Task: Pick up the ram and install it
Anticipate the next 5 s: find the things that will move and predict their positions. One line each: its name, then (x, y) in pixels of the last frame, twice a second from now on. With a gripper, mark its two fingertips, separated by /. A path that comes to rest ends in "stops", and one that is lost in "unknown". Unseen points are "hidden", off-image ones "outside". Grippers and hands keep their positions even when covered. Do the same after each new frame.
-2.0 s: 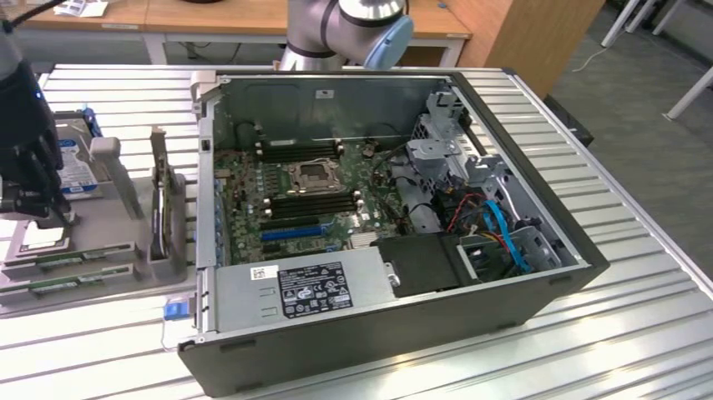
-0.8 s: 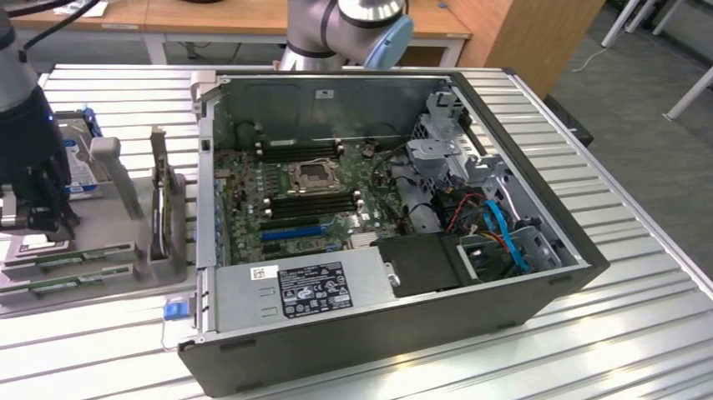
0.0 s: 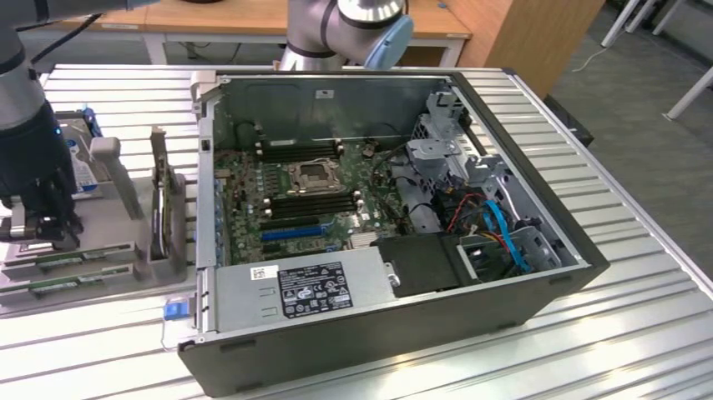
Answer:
gripper: (72, 235)/(69, 246) (75, 240)/(72, 251) (78, 244)/(75, 255) (81, 249)/(78, 260) (83, 252)/(80, 262) (82, 253)/(80, 264) (80, 263)/(77, 274) (80, 266)/(77, 277) (82, 269)/(79, 281) (84, 273)/(82, 285) (85, 275)/(83, 287)

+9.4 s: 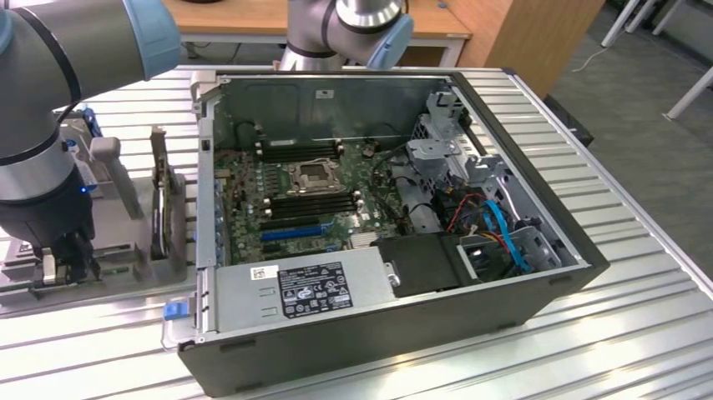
green RAM stick: (64, 281) (62, 280) (60, 278) (58, 277) (53, 272) (48, 266) (43, 259) (38, 253) (34, 247) (29, 240) (25, 234)
gripper: (88, 278)/(88, 279) (88, 278)/(88, 279) (87, 276)/(87, 277) (83, 271)/(83, 272) (79, 265)/(79, 267) (76, 260)/(75, 261) (71, 253)/(70, 255) (67, 247)/(66, 249) (62, 241)/(62, 242) (57, 235)/(57, 236) (53, 228)/(52, 229)

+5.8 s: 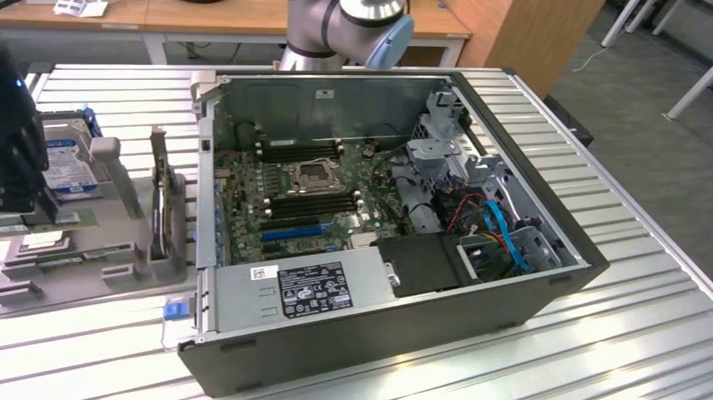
green RAM stick: (17, 223) (11, 215) (6, 208) (2, 200) (1, 193) (0, 186) (4, 185) (9, 184) (13, 183) (23, 182) (39, 181)
gripper: (45, 217)/(44, 218) (39, 208)/(38, 210) (34, 202)/(33, 203) (28, 194)/(28, 195) (22, 185)/(22, 187) (17, 178)/(16, 179) (17, 177)/(16, 179) (23, 177)/(22, 178) (40, 176)/(39, 177) (58, 175)/(57, 176) (76, 174)/(75, 175)

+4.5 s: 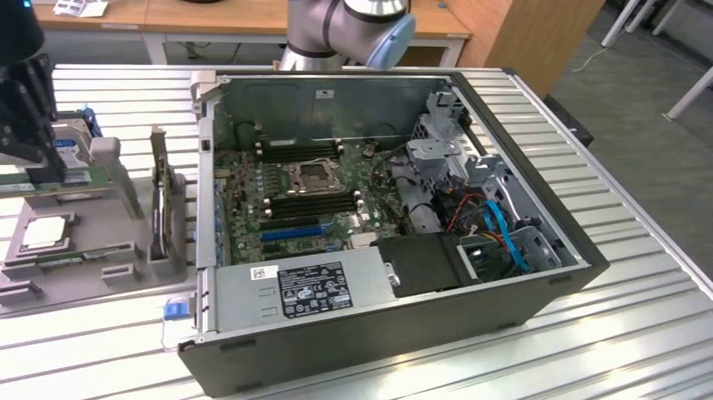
green RAM stick: (23, 182) (39, 181) (56, 180) (77, 179) (94, 178) (108, 177) (126, 175) (143, 174) (159, 173) (173, 172) (186, 171)
gripper: (58, 175)/(57, 176) (76, 174)/(75, 175) (95, 172)/(95, 174) (114, 171)/(113, 172) (130, 170)/(130, 171) (146, 169)/(145, 170) (162, 168)/(162, 169) (178, 167)/(178, 168) (194, 166)/(194, 167) (208, 165)/(208, 166) (221, 164)/(221, 165)

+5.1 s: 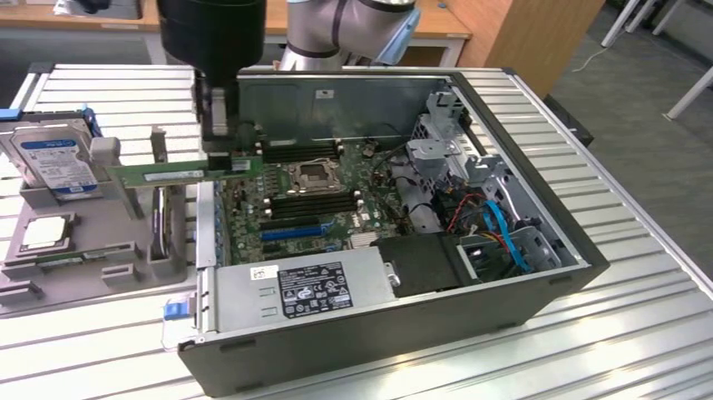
green RAM stick: (188, 171) (206, 170) (222, 168) (238, 168) (256, 165) (271, 164) (287, 163) (304, 162) (319, 161) (335, 161) (340, 159)
gripper: (223, 164)/(223, 165) (236, 163)/(237, 164) (252, 162)/(253, 163) (270, 161)/(270, 162) (287, 160)/(287, 161) (301, 159)/(301, 160) (316, 158)/(316, 159) (330, 157)/(331, 158) (345, 156)/(345, 157) (358, 155)/(358, 156) (365, 155)/(365, 156)

